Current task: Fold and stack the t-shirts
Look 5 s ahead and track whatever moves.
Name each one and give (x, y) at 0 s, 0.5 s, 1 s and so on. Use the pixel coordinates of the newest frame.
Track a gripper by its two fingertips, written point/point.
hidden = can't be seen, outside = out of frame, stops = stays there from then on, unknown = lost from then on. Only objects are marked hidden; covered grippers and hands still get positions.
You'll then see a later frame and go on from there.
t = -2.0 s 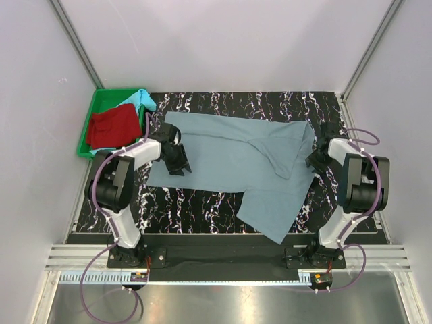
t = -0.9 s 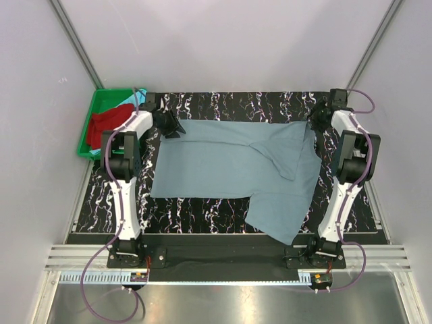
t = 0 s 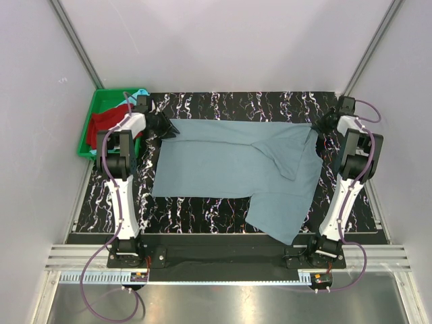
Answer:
robot's left gripper: (175, 136)/(179, 133) (179, 133)/(184, 130) (186, 174)/(192, 173) (190, 175)/(195, 174) (186, 174)/(190, 173) (184, 174)/(189, 172) (184, 174)/(189, 172) (184, 174)/(189, 172) (184, 174)/(189, 173) (184, 175)/(189, 174) (184, 178)/(189, 177)
robot's right gripper: (313, 127)/(313, 127) (321, 124)/(330, 132) (278, 157)/(286, 160) (273, 168)/(275, 169) (281, 152)/(283, 152) (281, 138)/(290, 139) (274, 154)/(280, 154) (277, 155)/(277, 155) (278, 140)/(278, 140) (281, 130)/(289, 129) (276, 143)/(285, 146)

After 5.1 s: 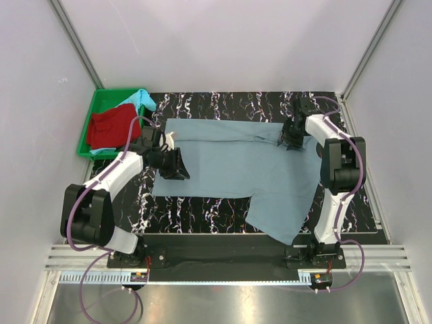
robot's left gripper: (184, 178)/(189, 177) (184, 178)/(189, 177) (184, 178)/(189, 177) (184, 179)/(189, 177) (184, 181)/(189, 179) (185, 181)/(189, 179) (188, 178)/(194, 176) (231, 168)/(236, 165) (244, 164)/(248, 160) (236, 170)/(241, 168) (231, 178)/(236, 175)
robot's right gripper: (278, 145)/(287, 149) (278, 141)/(282, 144) (279, 140)/(280, 140) (278, 138)/(278, 138) (273, 150)/(273, 150) (259, 160)/(259, 160) (267, 154)/(272, 163) (291, 165)/(295, 169) (291, 173)/(295, 176) (291, 173)/(294, 175) (294, 169)/(297, 171)

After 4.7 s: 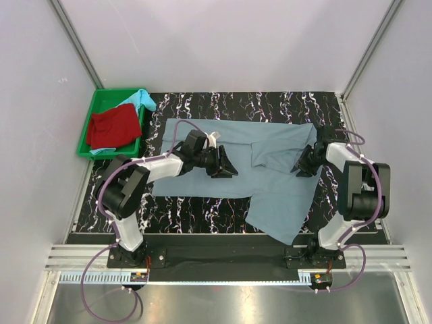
robot's left gripper: (233, 176)/(238, 173) (230, 177)/(235, 175) (226, 180)/(232, 177) (226, 179)/(232, 176) (226, 179)/(231, 176) (226, 180)/(232, 177) (228, 180)/(233, 176) (228, 180)/(233, 177) (229, 179)/(234, 176) (230, 177)/(235, 174) (217, 169)/(223, 167)
robot's right gripper: (292, 171)/(297, 175) (293, 172)/(295, 174) (293, 170)/(296, 172) (291, 170)/(294, 172) (292, 171)/(292, 171) (294, 174)/(294, 174) (292, 175)/(294, 176) (292, 175)/(292, 175) (294, 180)/(294, 180) (296, 183)/(296, 183) (299, 176)/(309, 183)

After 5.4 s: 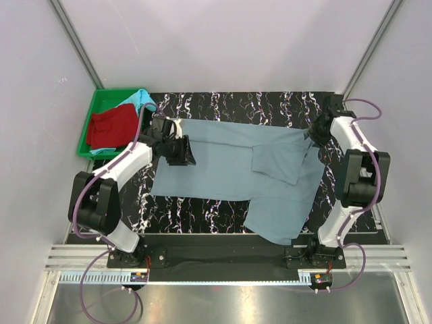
grey-blue t-shirt: (245, 170) (245, 170) (248, 165) (250, 160) stops
robot's left gripper: (188, 164)/(195, 163) (181, 168)/(188, 167) (171, 168)/(179, 165) (178, 147)/(185, 144) (181, 141)/(187, 137) (178, 144)/(185, 140) (161, 182)/(169, 175) (158, 193)/(163, 185) (163, 187)/(165, 181) (163, 184)/(163, 184) (165, 183)/(165, 183)
robot's right gripper: (307, 139)/(314, 145) (305, 142)/(309, 145) (303, 122)/(307, 125) (304, 121)/(314, 127) (305, 129)/(318, 136) (306, 137)/(326, 149) (293, 161)/(311, 175) (287, 169)/(304, 182) (282, 172)/(299, 183) (295, 181)/(306, 188) (309, 194)/(318, 205)

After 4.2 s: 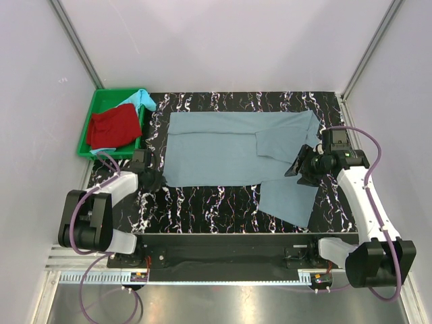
grey-blue t-shirt: (250, 157) (250, 157) (250, 157) (250, 157) (248, 158) (246, 158) (242, 152) (240, 145) (240, 142) stops
robot's left gripper: (164, 182)/(164, 182) (164, 184)/(164, 184) (165, 183)/(165, 183) (165, 183)/(165, 183) (163, 188)/(163, 188) (161, 193)/(161, 193) (161, 177)/(161, 177) (162, 160)/(162, 160) (162, 149)/(162, 149) stops
robot's right gripper: (286, 175)/(297, 181) (304, 191)/(315, 203) (307, 199)/(315, 209) (310, 206)/(313, 209) (310, 203)/(310, 203) (312, 200)/(312, 200) (314, 162)/(314, 162) (311, 131)/(311, 131) (307, 126)/(307, 126) (305, 122)/(305, 122) (303, 126)/(303, 126)

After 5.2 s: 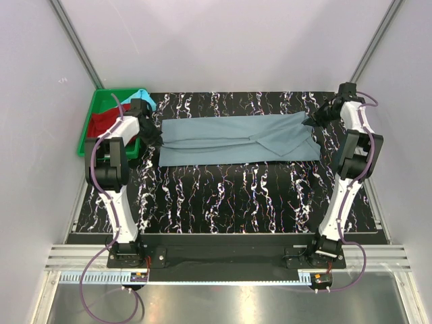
robot's left gripper: (162, 144)/(162, 144) (156, 143)/(162, 138) (166, 156)/(172, 153) (171, 153)/(175, 150) (166, 157)/(170, 154) (166, 161)/(170, 158) (166, 160)/(170, 158) (166, 163)/(169, 161) (165, 160)/(168, 158) (167, 164)/(170, 162) (166, 164)/(169, 163)
robot's right gripper: (303, 123)/(303, 123) (308, 111)/(313, 117) (259, 132)/(268, 135) (240, 150)/(242, 150) (236, 146)/(239, 147) (236, 137)/(240, 138) (247, 144)/(252, 145) (247, 141)/(252, 142) (261, 136)/(271, 138) (301, 153)/(301, 153) (309, 156)/(309, 156)

